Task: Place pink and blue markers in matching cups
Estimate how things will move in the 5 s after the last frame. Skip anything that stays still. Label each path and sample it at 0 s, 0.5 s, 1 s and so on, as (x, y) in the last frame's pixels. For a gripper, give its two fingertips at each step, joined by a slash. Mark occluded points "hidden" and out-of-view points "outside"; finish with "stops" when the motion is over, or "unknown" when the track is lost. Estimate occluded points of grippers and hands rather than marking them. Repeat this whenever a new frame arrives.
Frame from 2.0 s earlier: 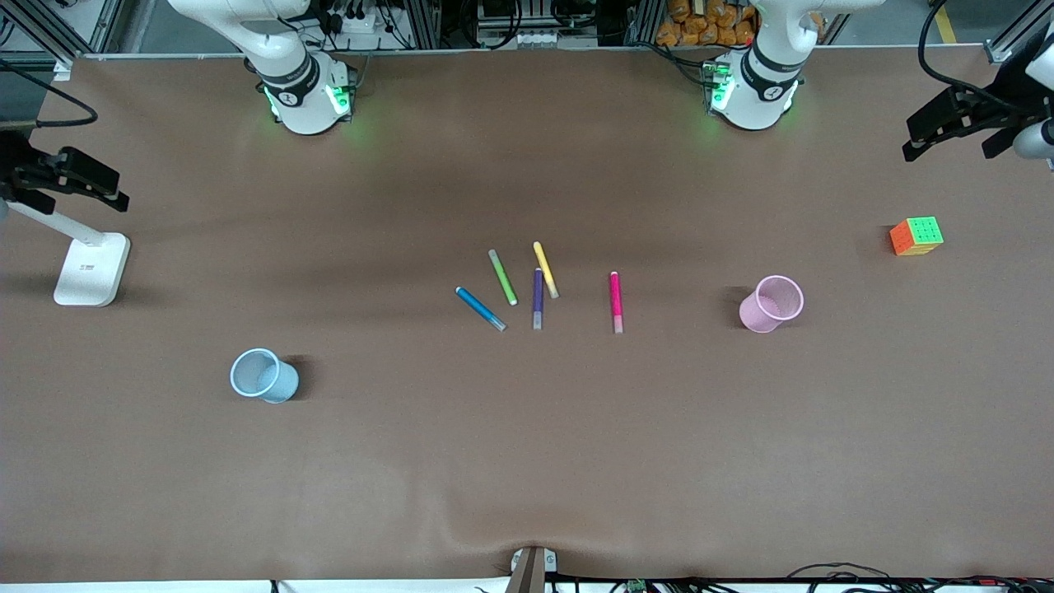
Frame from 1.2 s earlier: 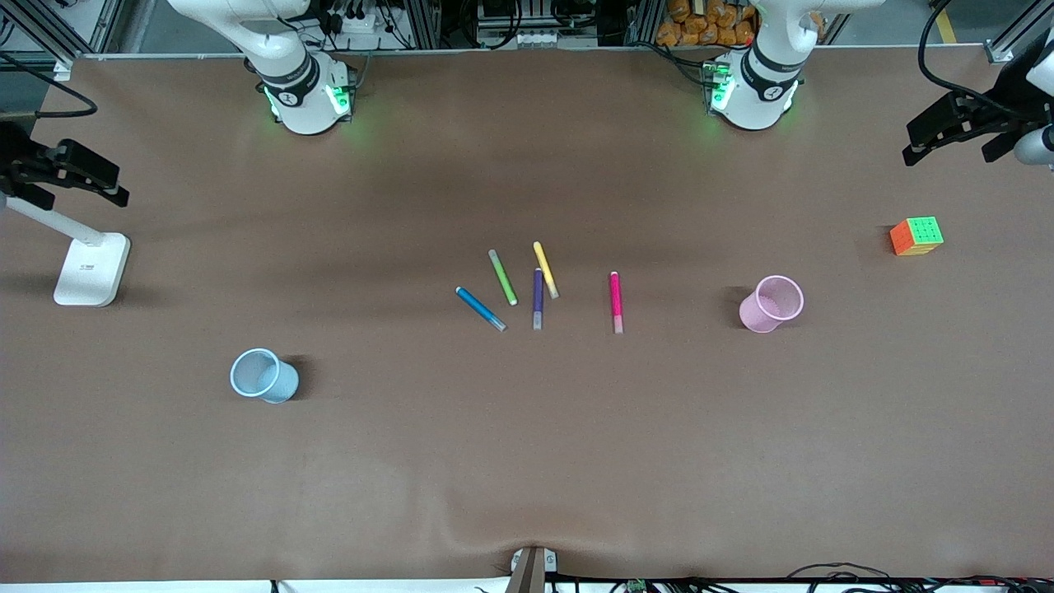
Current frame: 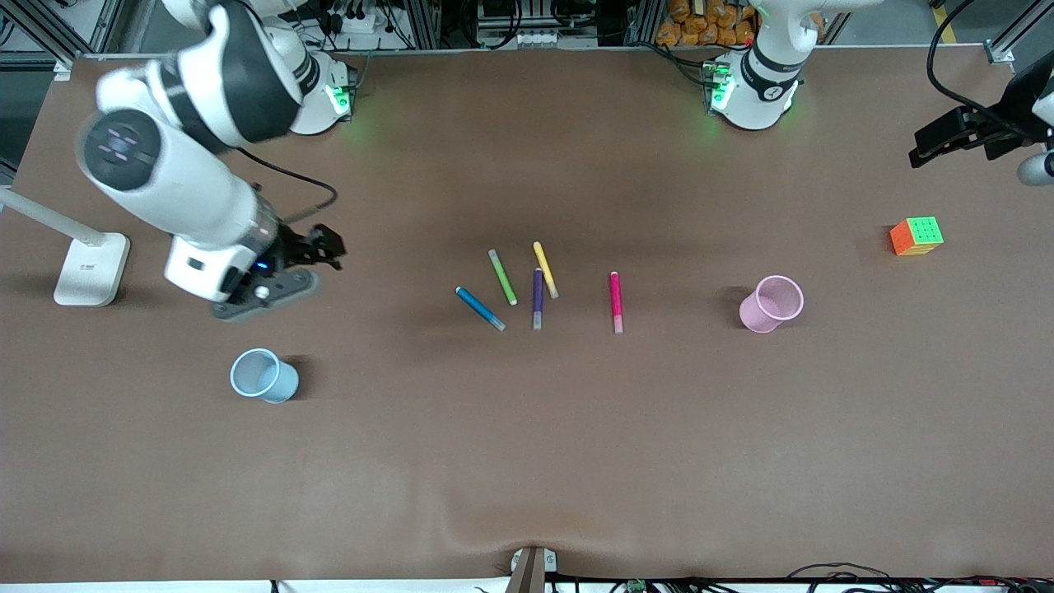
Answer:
robot's left gripper: (917, 164)/(987, 155) (905, 193)/(971, 182) (888, 212)/(952, 202) (870, 219)/(934, 211) (810, 234)/(872, 226) (748, 252)/(807, 242) (685, 257)/(740, 245) (639, 277)/(689, 267) (615, 275)/(664, 269) (620, 286)/(666, 278) (614, 295)/(659, 287)
robot's right gripper: (283, 287)/(338, 266) (335, 314)/(383, 293) (367, 321)/(412, 300) (367, 323)/(411, 301) (367, 322)/(412, 301) (378, 321)/(422, 299) (398, 330)/(440, 308) (420, 329)/(459, 305) (439, 332)/(475, 308) (447, 331)/(482, 307) (452, 329)/(486, 305)

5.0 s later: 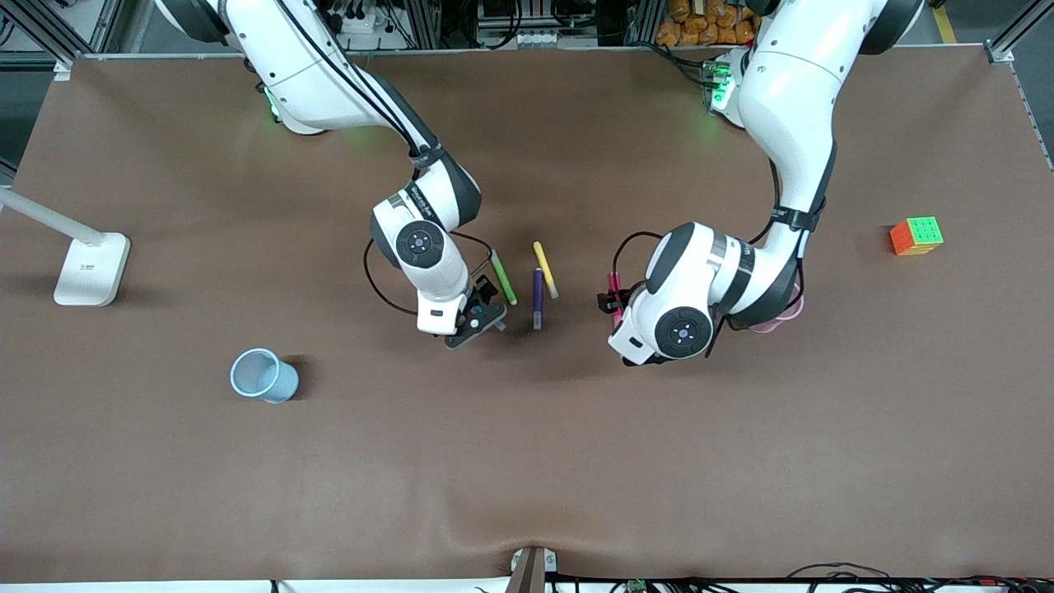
pink marker: (616, 303) (616, 303) (616, 303) (617, 304) (620, 307) (623, 311) (697, 309) (761, 306) (780, 306) (787, 308) (793, 309)
robot's left gripper: (614, 295)/(659, 287) (614, 299)/(657, 291) (610, 308)/(646, 301) (608, 313)/(635, 307) (613, 311)/(622, 309) (615, 316)/(623, 314) (696, 318)/(705, 316) (769, 317)/(780, 315) (804, 309)/(816, 307) (805, 309)/(815, 307) (798, 316)/(806, 314)
robot's right gripper: (452, 329)/(486, 305) (455, 327)/(487, 304) (458, 325)/(483, 306) (462, 323)/(477, 312) (466, 320)/(473, 315) (438, 324)/(445, 319) (356, 340)/(362, 333) (262, 365)/(267, 356) (215, 374)/(219, 364) (207, 383)/(210, 374) (235, 382)/(238, 373)

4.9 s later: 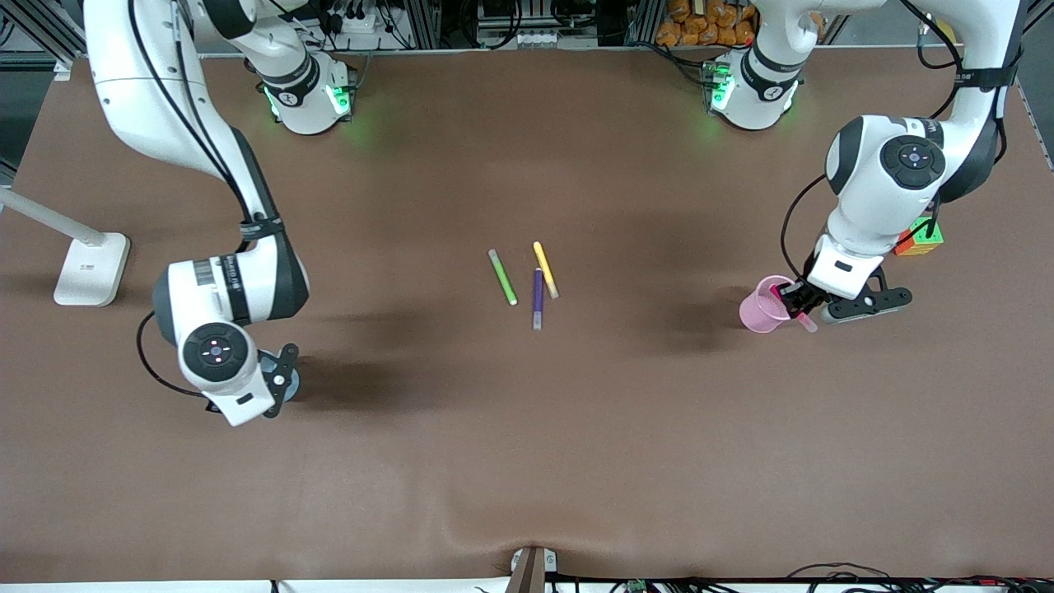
blue marker: hidden (224, 376) (197, 371) (199, 366) (210, 367) (221, 374) (247, 383) (254, 385) hidden hidden (254, 385)
robot's left gripper: (796, 315)/(805, 313) (789, 315)/(797, 313) (782, 319)/(813, 311) (810, 316)/(865, 301) (862, 286)/(927, 272) (882, 253)/(951, 244) (921, 210)/(996, 207) (921, 168)/(997, 168) (902, 158)/(980, 157) (902, 164)/(978, 163) (899, 165)/(974, 163)
robot's right gripper: (229, 382)/(232, 374) (236, 382)/(239, 373) (206, 380)/(210, 371) (207, 374)/(211, 365) (217, 377)/(221, 368) (227, 384)/(230, 375) (229, 388)/(234, 378) (230, 392)/(238, 376) (222, 392)/(233, 372) (202, 393)/(221, 365) (173, 386)/(218, 343)

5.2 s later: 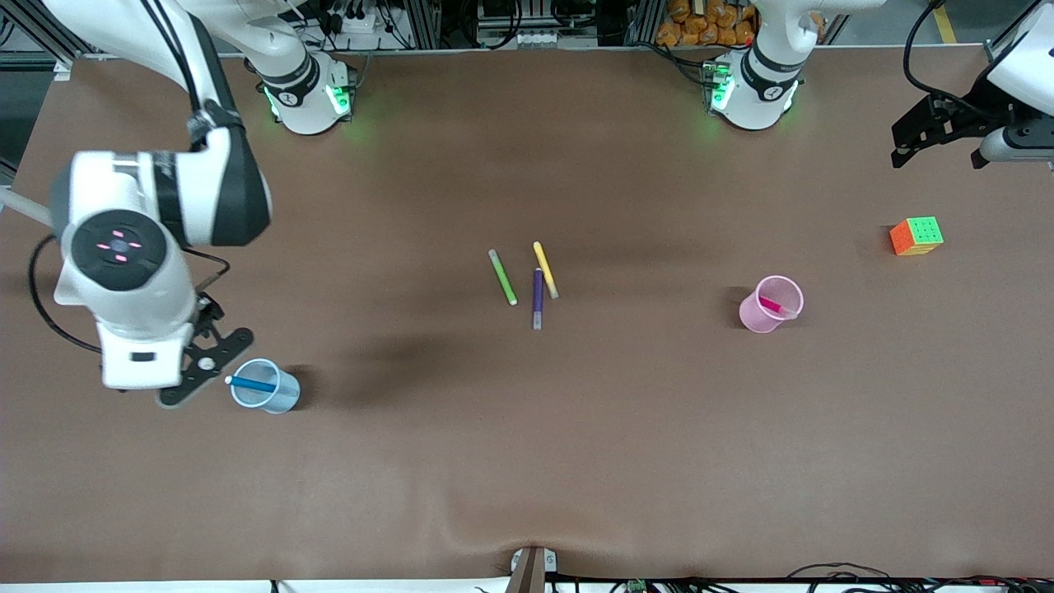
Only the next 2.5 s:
robot's left gripper: (899, 165)/(974, 164) (901, 168)/(976, 167) (916, 167)/(989, 166) (915, 165)/(988, 164) (922, 164)/(996, 162) (940, 161)/(1016, 157)
robot's right gripper: (146, 378)/(201, 336) (97, 355)/(166, 316) (81, 307)/(150, 288) (68, 261)/(136, 249) (80, 233)/(146, 224) (80, 231)/(146, 222)

